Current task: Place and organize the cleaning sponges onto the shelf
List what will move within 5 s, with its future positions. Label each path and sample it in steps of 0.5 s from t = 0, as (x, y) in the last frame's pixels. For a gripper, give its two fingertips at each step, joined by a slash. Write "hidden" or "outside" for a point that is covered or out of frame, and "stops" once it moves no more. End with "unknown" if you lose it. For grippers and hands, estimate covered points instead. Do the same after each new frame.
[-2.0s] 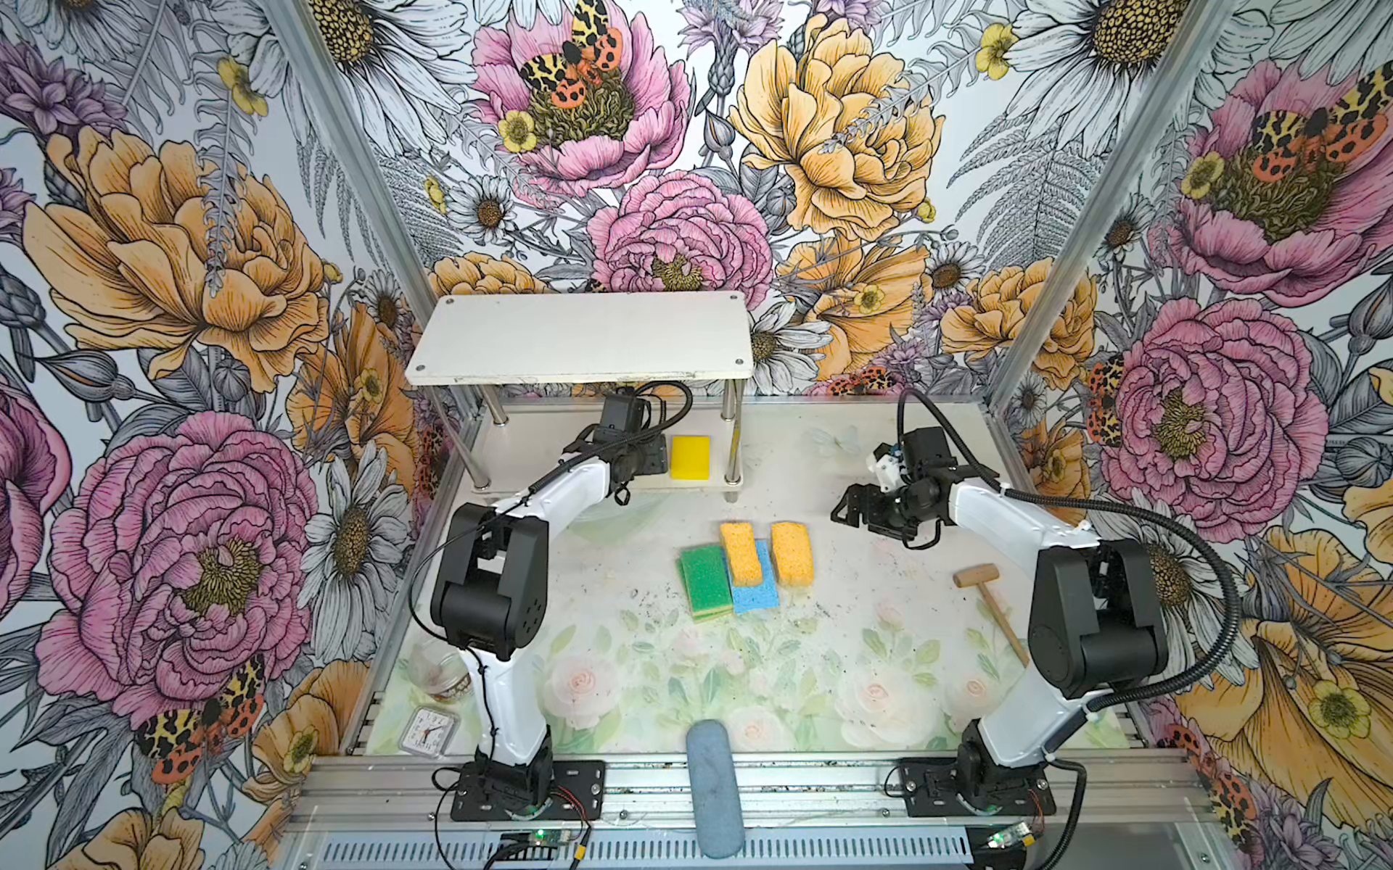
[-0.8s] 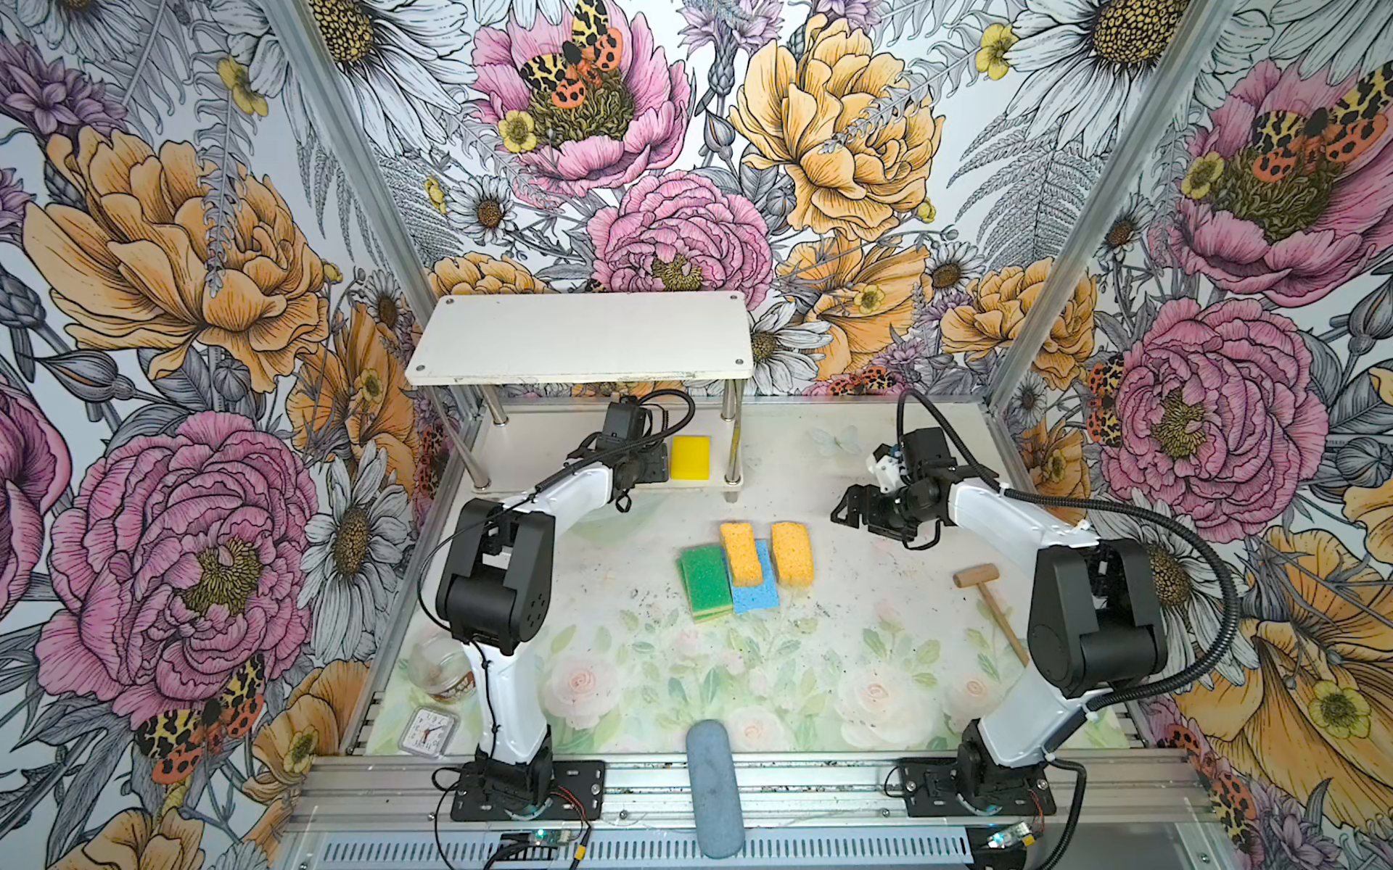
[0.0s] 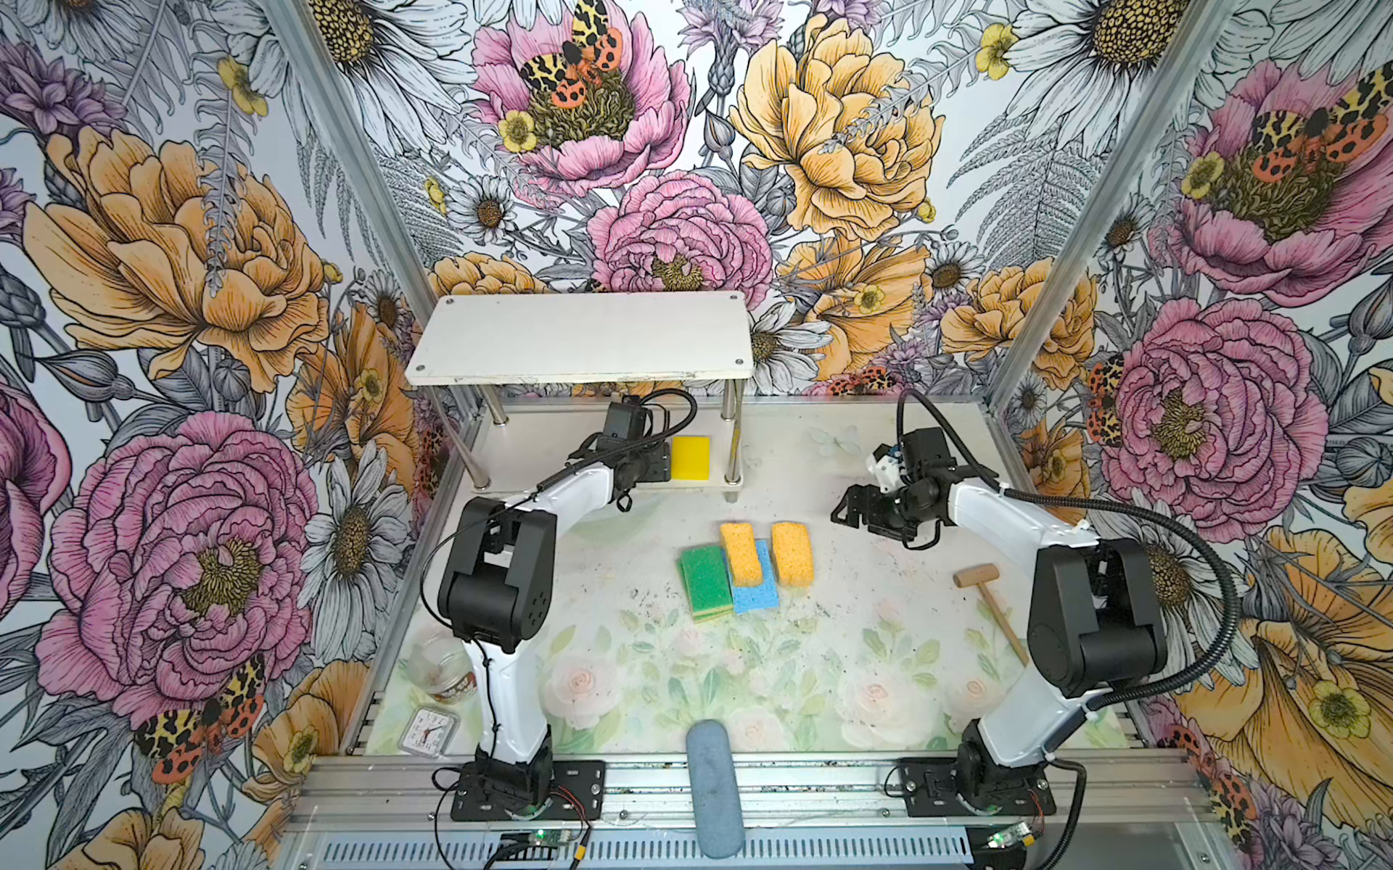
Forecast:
robot's left gripper: (631, 460)/(666, 459) (628, 466)/(665, 464) (628, 463)/(665, 461) (627, 461)/(667, 458) (624, 459)/(666, 455) (631, 459)/(681, 457) (667, 520)/(723, 522) (662, 582)/(716, 573) (667, 590)/(721, 581) (645, 590)/(700, 581) (618, 589)/(674, 580)

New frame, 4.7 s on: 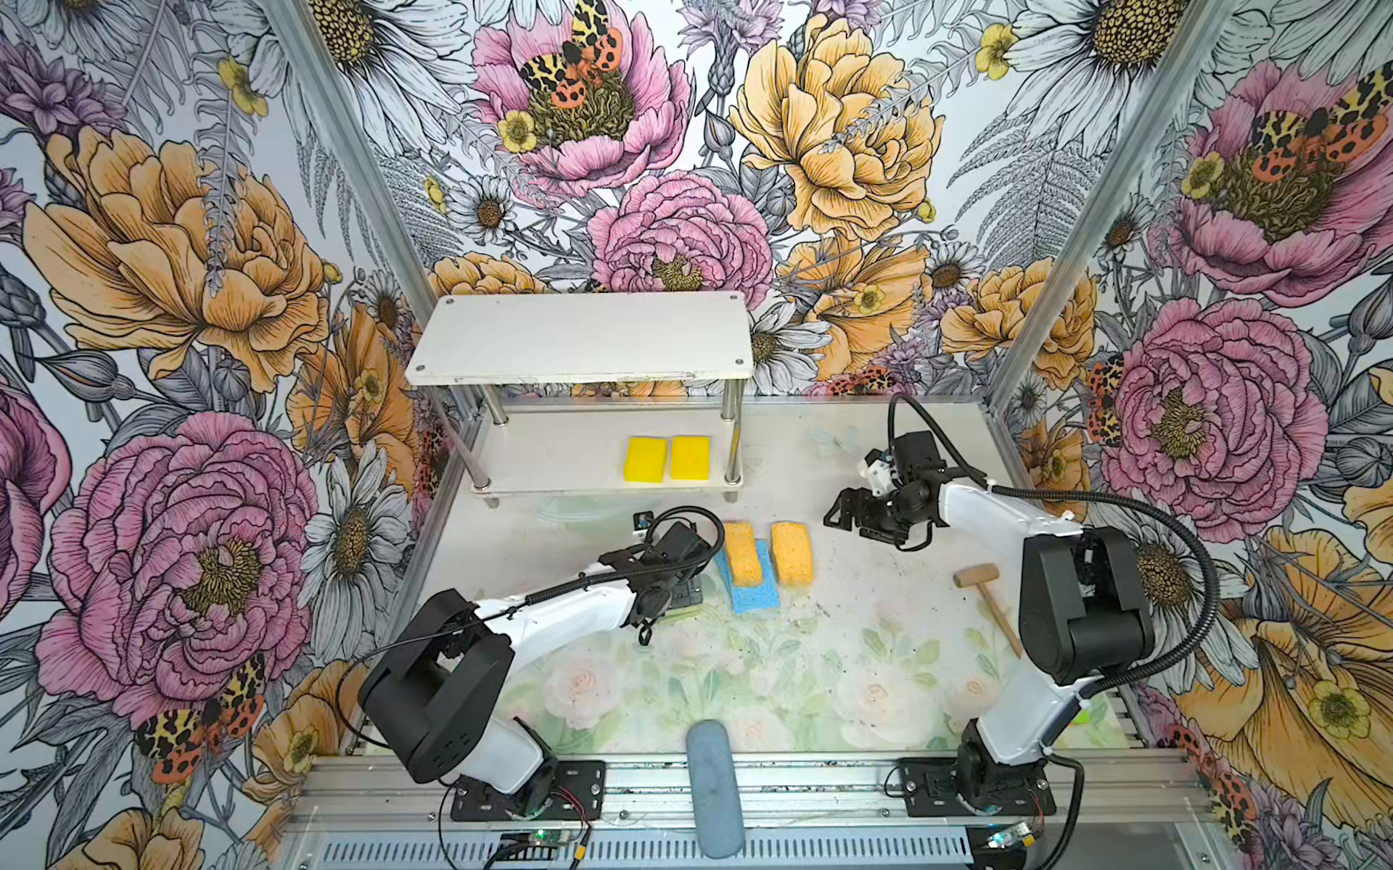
robot's left gripper: (630, 591)/(684, 582) (628, 586)/(684, 578) (631, 593)/(686, 586) (643, 592)/(691, 587) (649, 595)/(690, 592) (653, 596)/(688, 592) (643, 580)/(678, 576) (591, 520)/(628, 514) (567, 489)/(603, 484) (576, 475)/(610, 472) (576, 461)/(609, 458)

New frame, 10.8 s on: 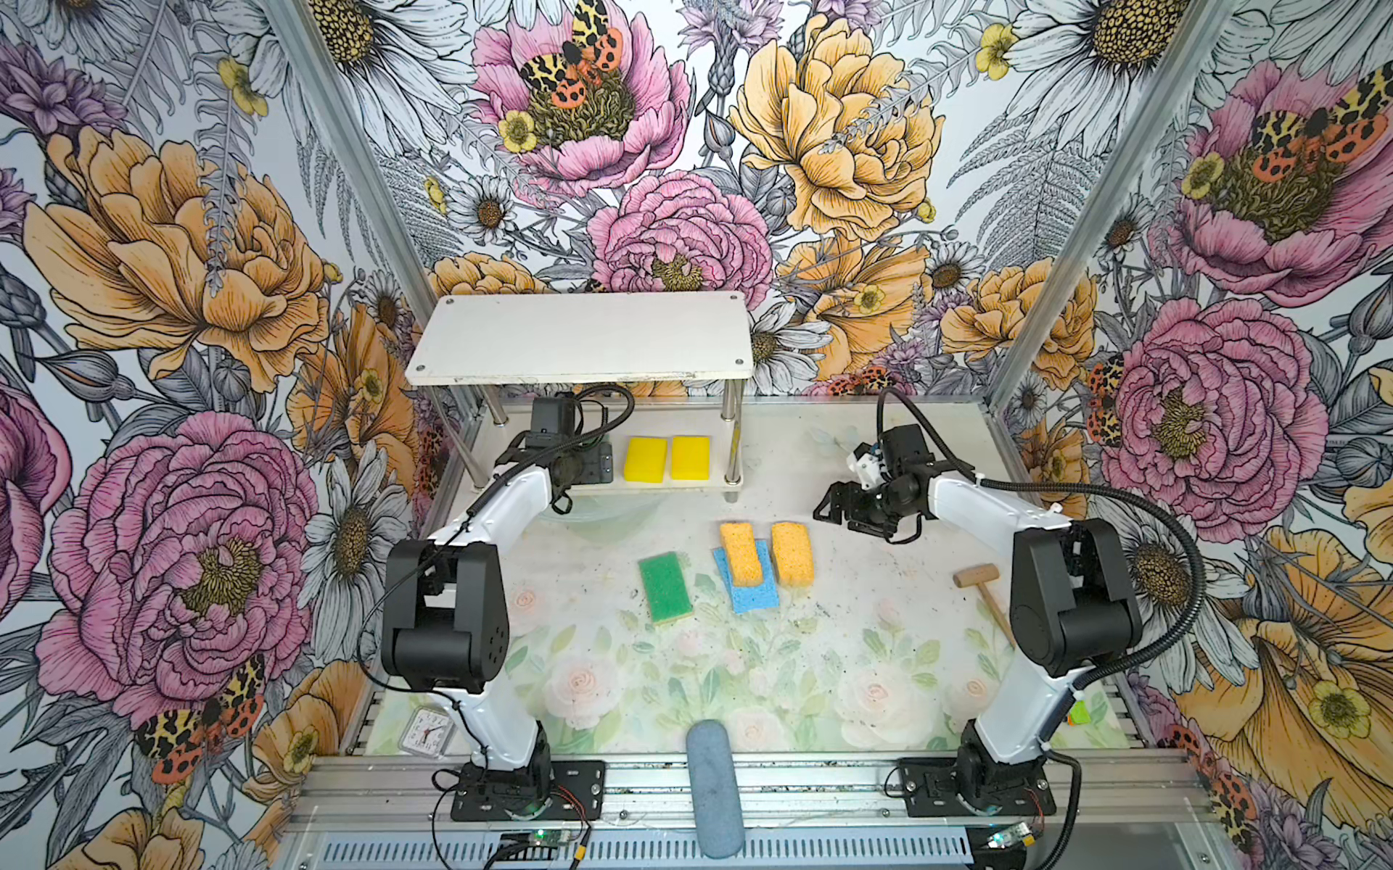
robot's left gripper: (558, 463)/(607, 461) (589, 491)/(645, 490) (636, 580)/(690, 563) (641, 599)/(693, 578) (648, 607)/(694, 589) (656, 605)/(692, 592) (661, 594)/(693, 588) (619, 544)/(653, 542) (537, 501)/(574, 495) (508, 487)/(545, 480) (517, 487)/(552, 480)

